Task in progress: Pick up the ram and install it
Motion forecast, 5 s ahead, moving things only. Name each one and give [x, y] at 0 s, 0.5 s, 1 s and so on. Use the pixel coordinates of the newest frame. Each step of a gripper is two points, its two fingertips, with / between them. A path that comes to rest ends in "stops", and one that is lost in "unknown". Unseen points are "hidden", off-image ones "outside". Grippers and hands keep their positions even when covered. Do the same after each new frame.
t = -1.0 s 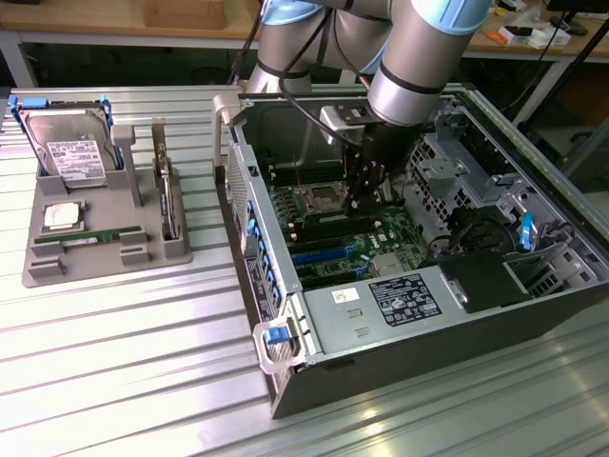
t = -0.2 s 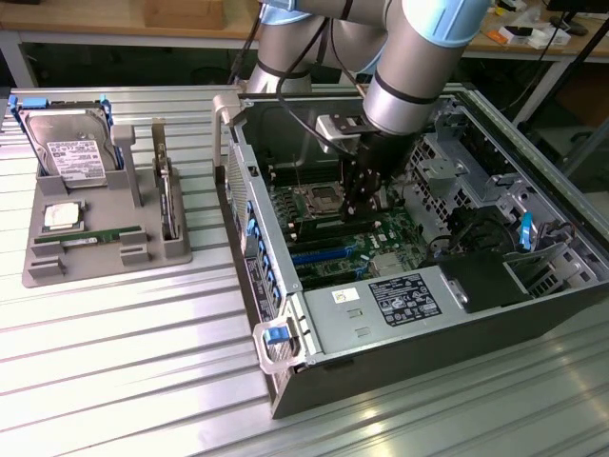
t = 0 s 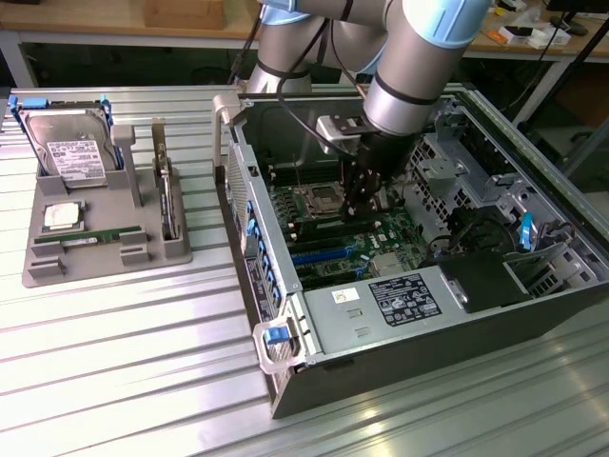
gripper: [347, 217]/[347, 218] [348, 219]/[348, 220] [346, 220]/[347, 221] [345, 221]/[346, 222] [345, 222]/[345, 223] [344, 221]/[344, 222] [343, 222]/[344, 223] [343, 222]/[343, 223] [345, 210]/[348, 215] [364, 208]/[364, 208] [384, 205]/[384, 205]

